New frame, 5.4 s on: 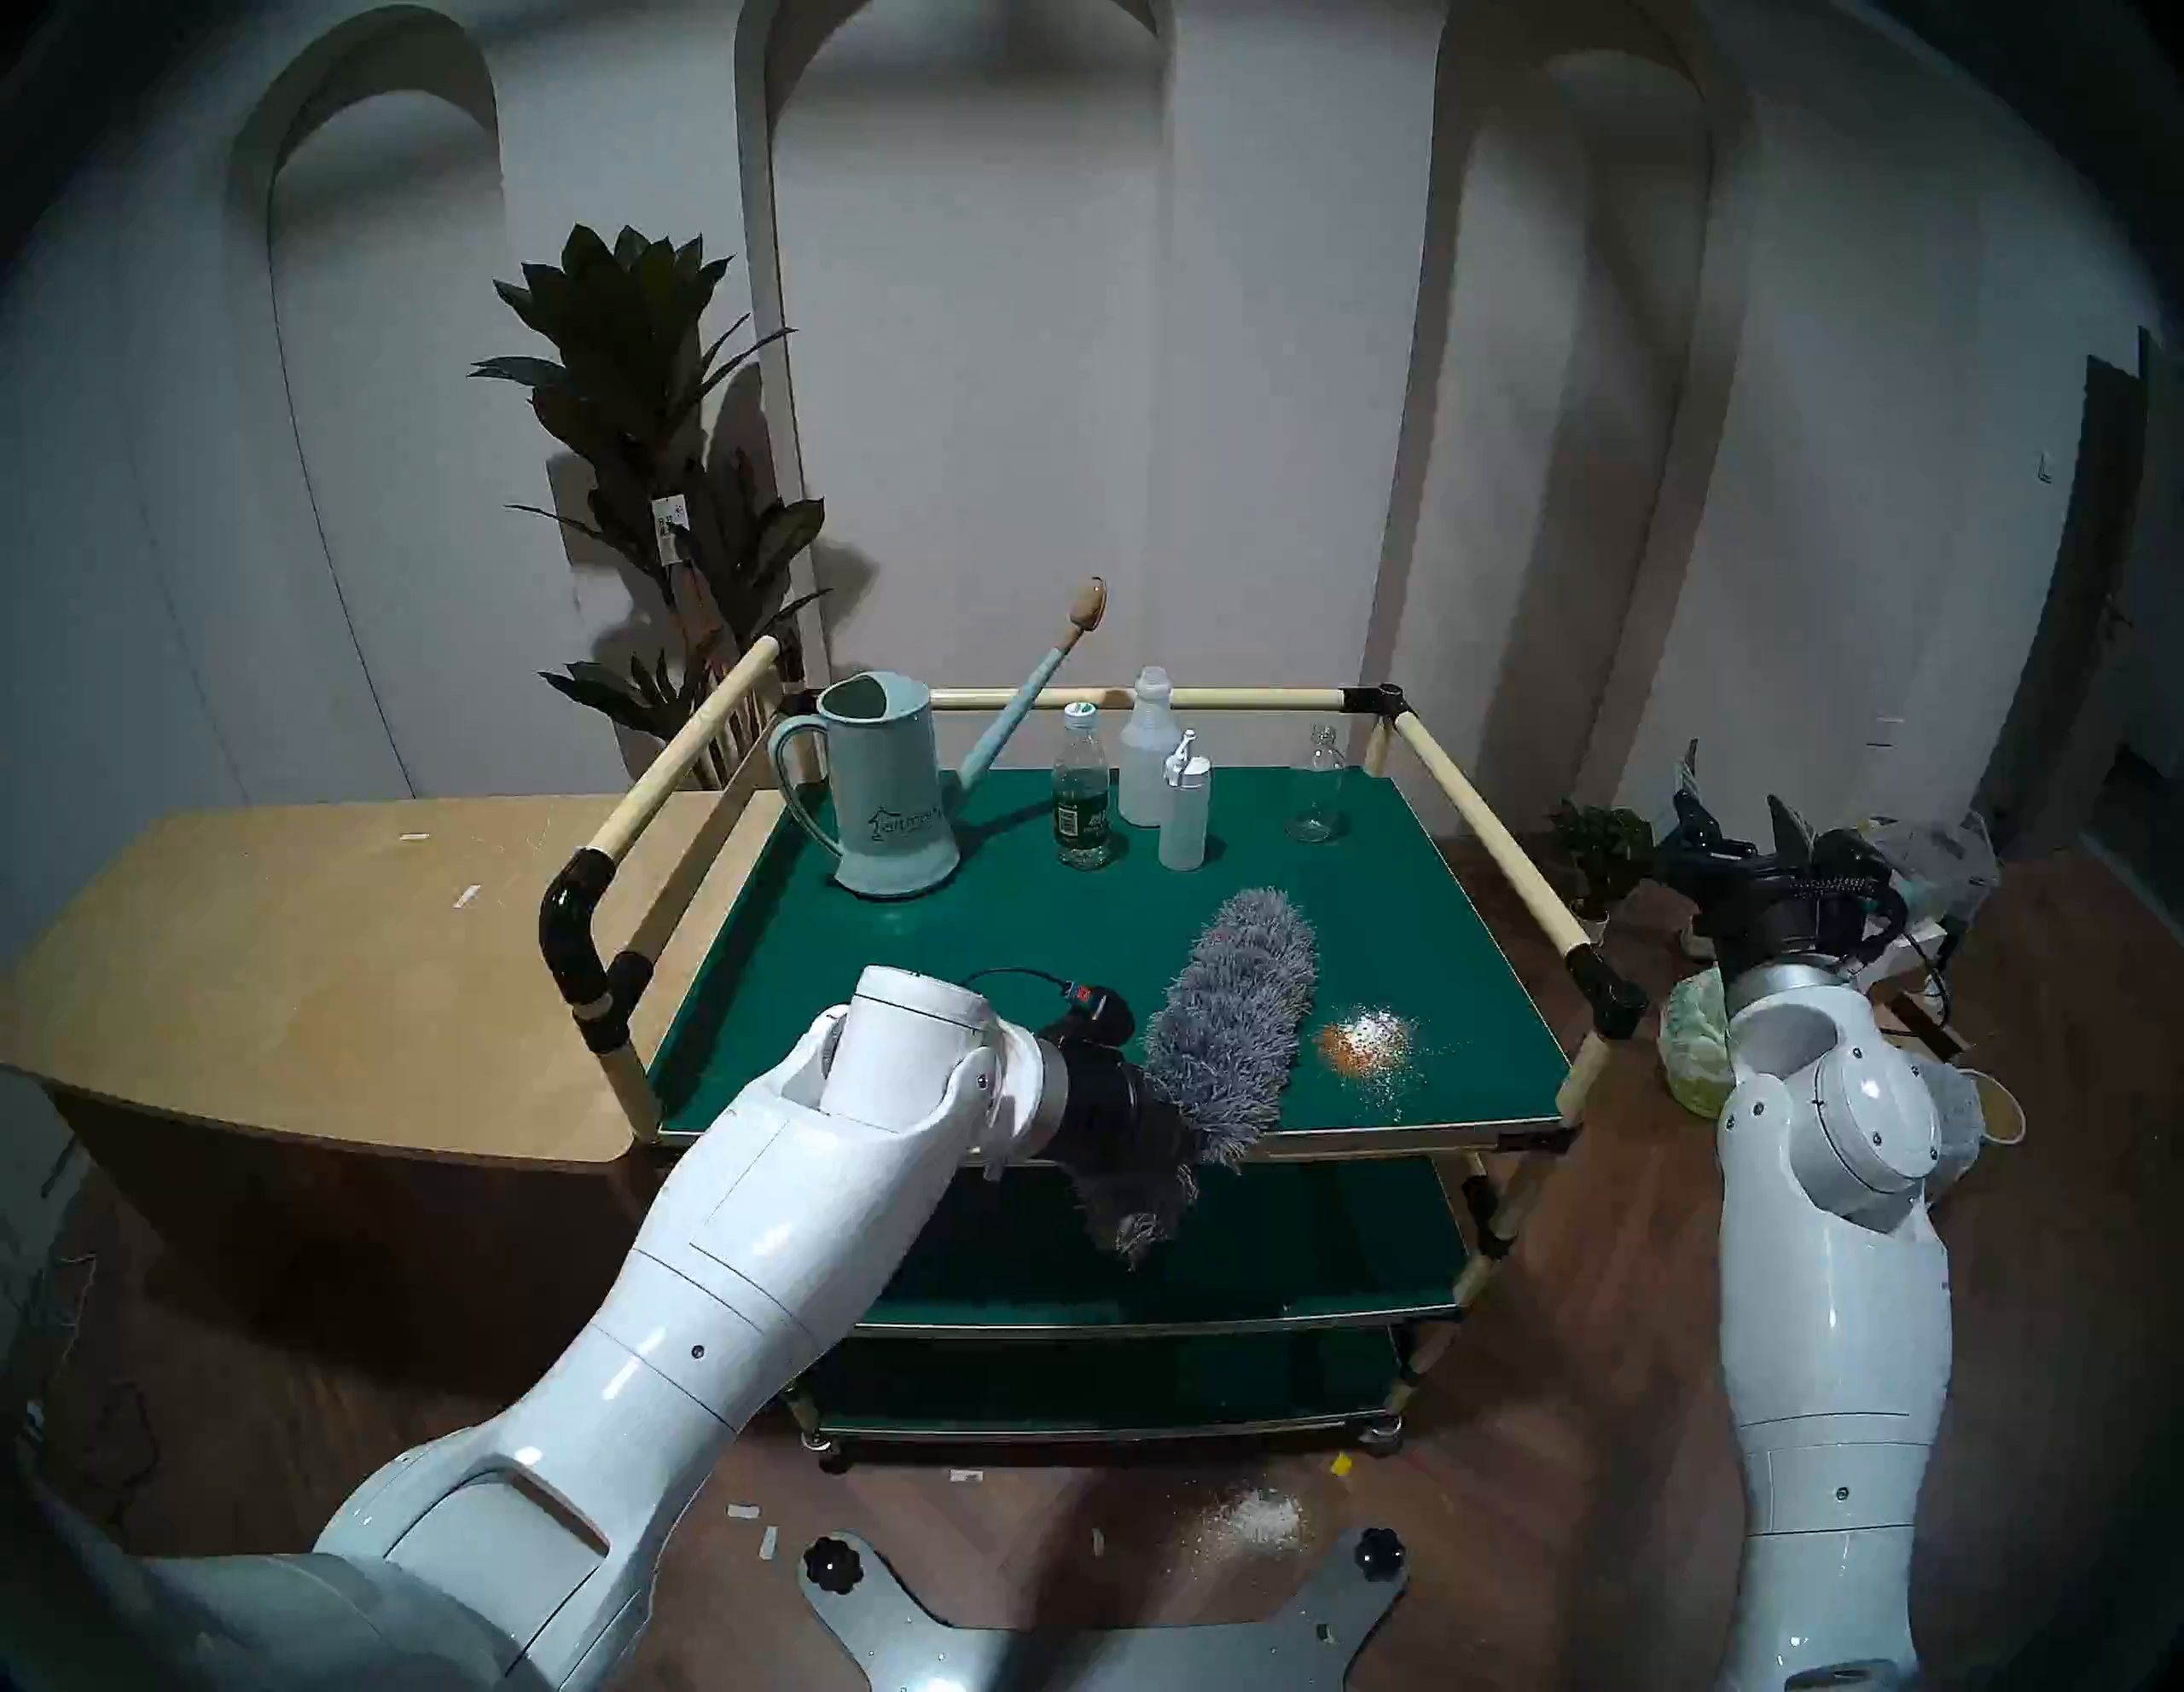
gray fluffy duster: (1218, 1051) (1276, 1064) (1348, 1119) (1386, 1173) (1351, 1235) (1317, 1296) (1283, 1358) (1251, 1303) (1246, 1255) (1216, 1183) (1116, 1071)
orange and white crumb pile: (1365, 1044) (1372, 1047) hidden hidden hidden hidden (1266, 1494) stops
robot's left gripper: (1208, 1134)/(1211, 1135) (1258, 1148)/(1262, 1149) (1307, 1205)/(1309, 1207) (1325, 1269)/(1328, 1271) (1335, 1352)/(1337, 1354) (1313, 1295)/(1316, 1298) (1299, 1326)/(1301, 1329) (1250, 1264)/(1253, 1266) (1224, 1210)/(1226, 1212) (1225, 1124)/(1228, 1125) (1101, 1009)/(1105, 1011)
robot's right gripper: (1775, 797)/(1683, 762) (1793, 802)/(1704, 766) (1802, 805)/(1713, 768) (1813, 808)/(1724, 770) (1787, 815)/(1695, 784) (1760, 829)/(1667, 802) (1712, 819)/(1621, 795) (1672, 806)/(1582, 784) (1631, 786)/(1543, 768) (1612, 776)/(1526, 762) (1541, 771)/(1454, 764)

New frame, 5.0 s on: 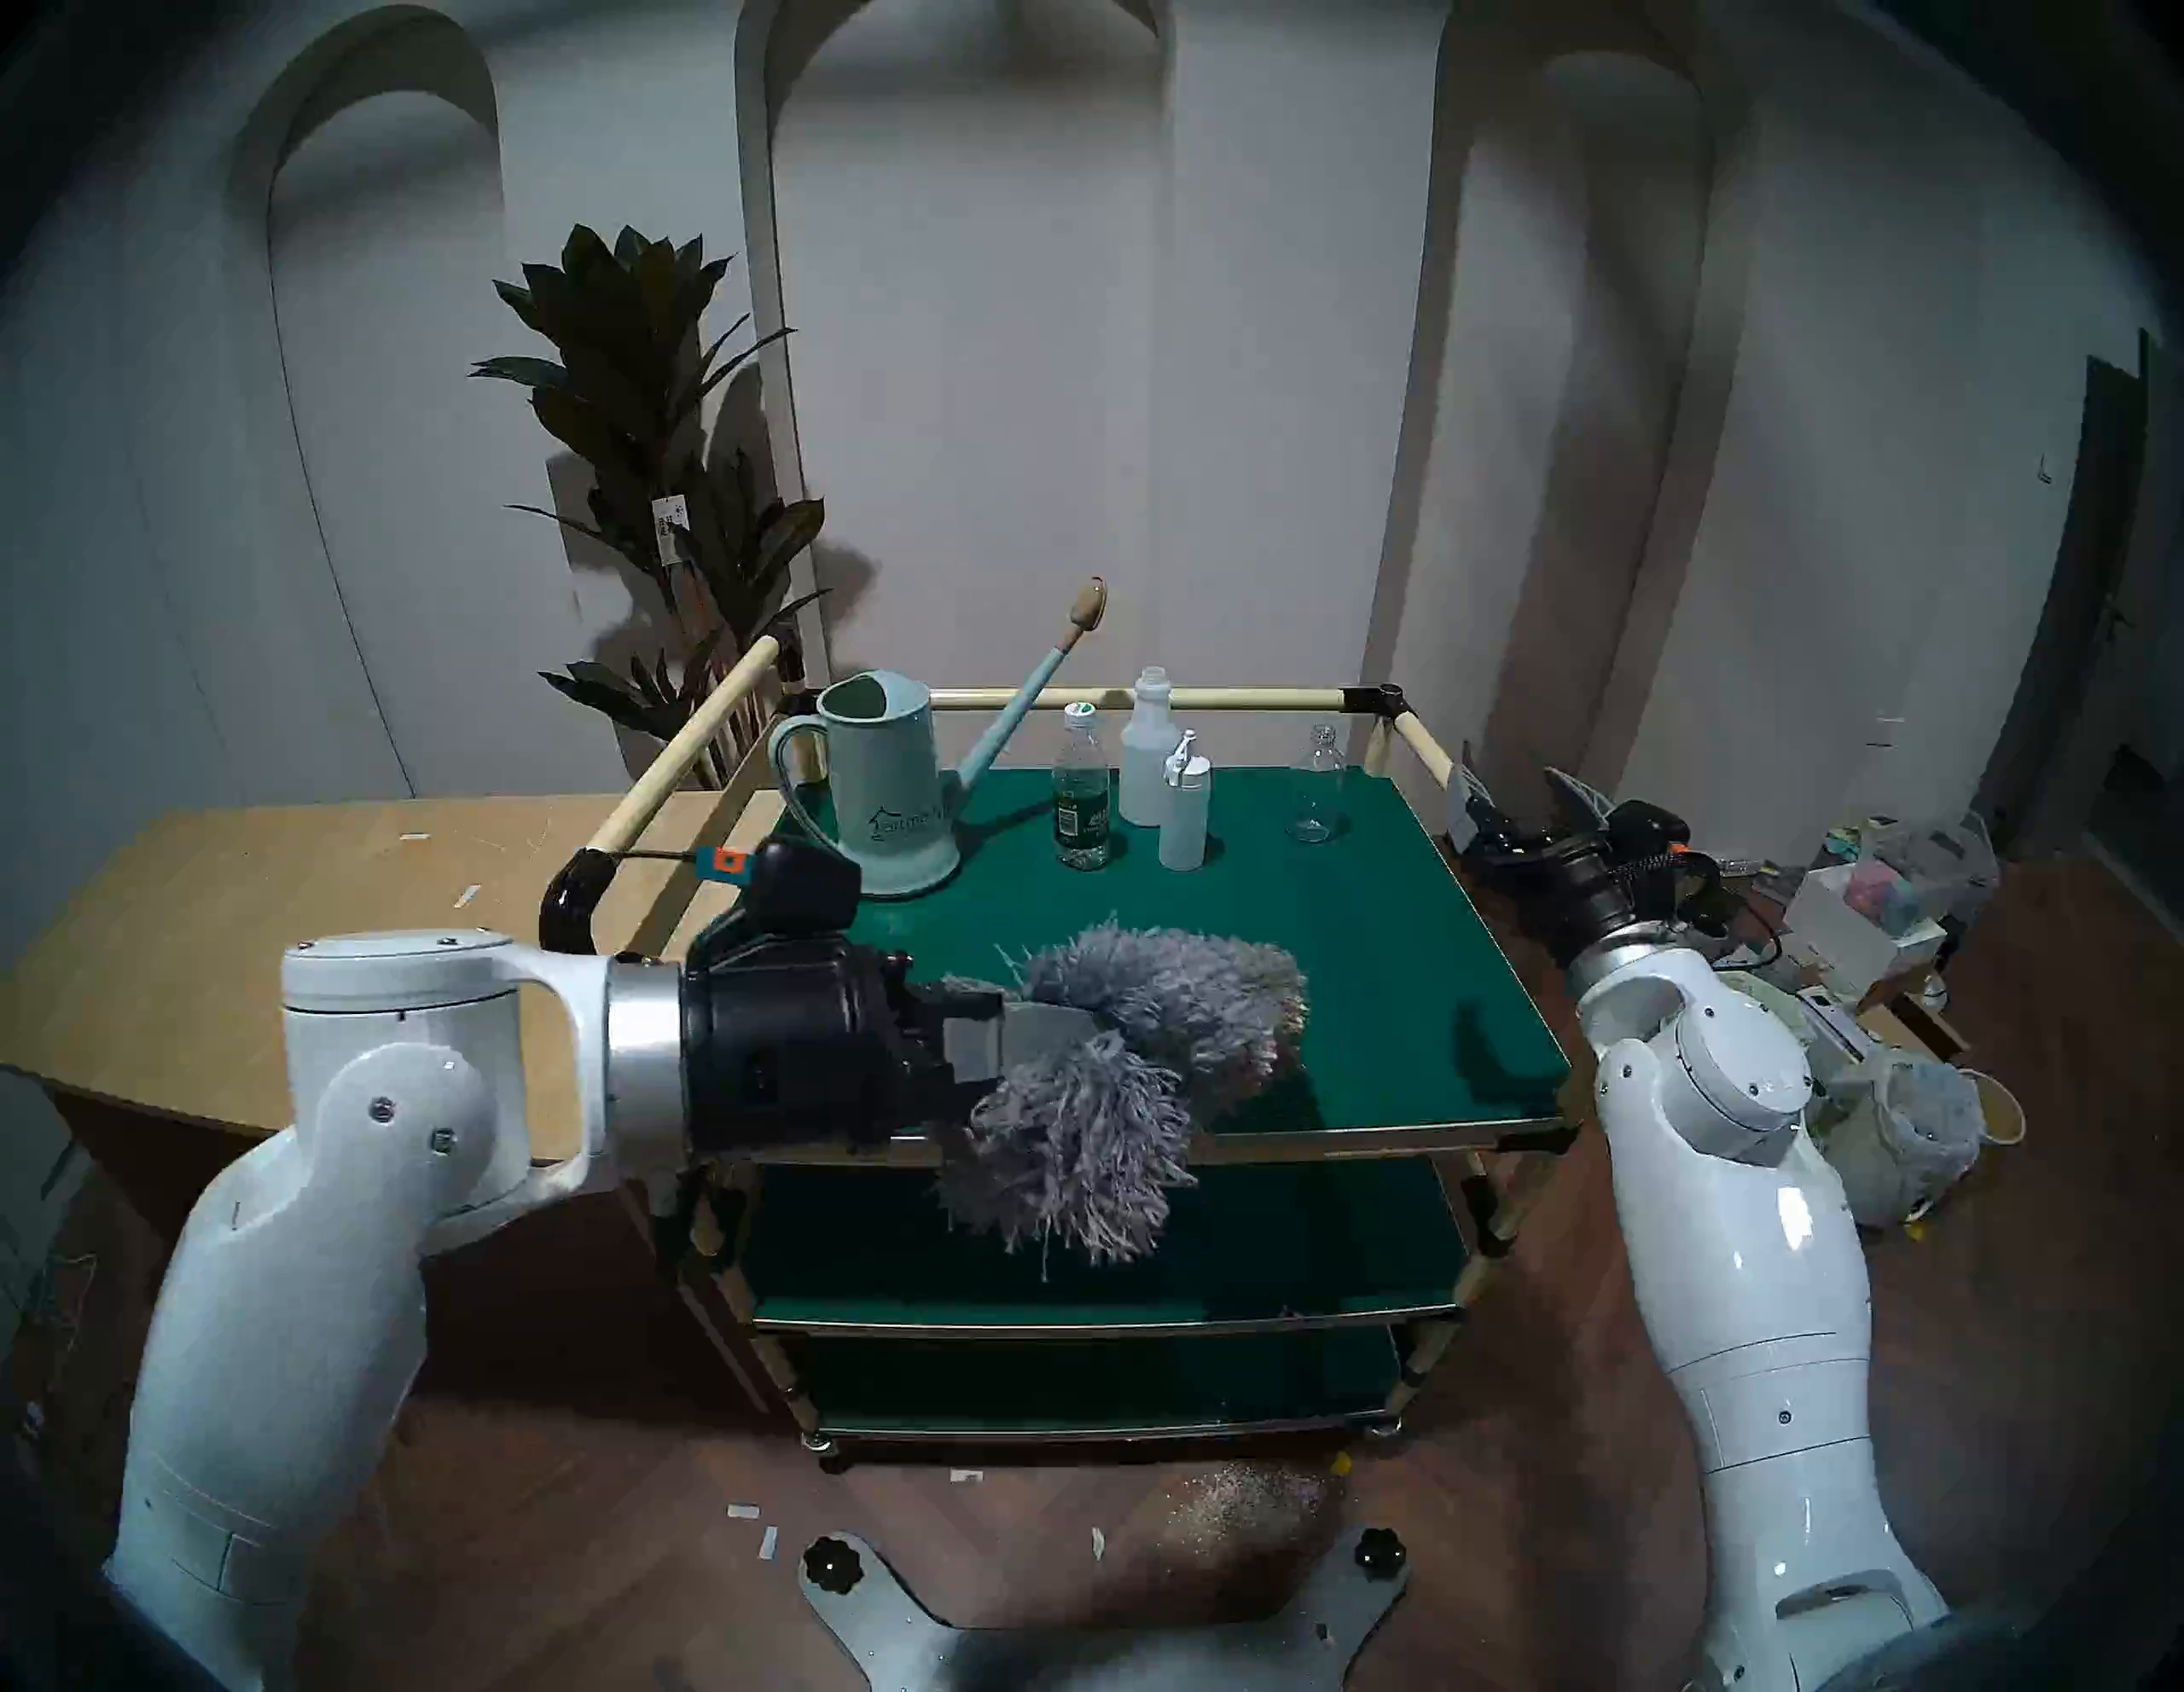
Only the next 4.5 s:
gray fluffy duster: (1116, 1071) (969, 928) (758, 781) (501, 718) (356, 770) (385, 907) (387, 982) (409, 1012) (427, 1023) (463, 999)
robot's left gripper: (1101, 1009)/(1105, 1011) (949, 876)/(952, 877) (723, 712)/(726, 711) (429, 660)/(432, 659) (296, 710)/(299, 709) (359, 881)/(362, 881) (379, 968)/(382, 969) (410, 1031)/(413, 1033) (435, 1064)/(437, 1067) (468, 1058)/(470, 1062)
robot's right gripper: (1541, 771)/(1454, 764) (1449, 760)/(1358, 764) (1396, 754)/(1301, 763) (1382, 764)/(1284, 777) (1371, 768)/(1271, 782) (1365, 772)/(1263, 787) (1352, 784)/(1250, 799) (1348, 793)/(1244, 809) (1356, 800)/(1252, 814) (1378, 811)/(1273, 824)

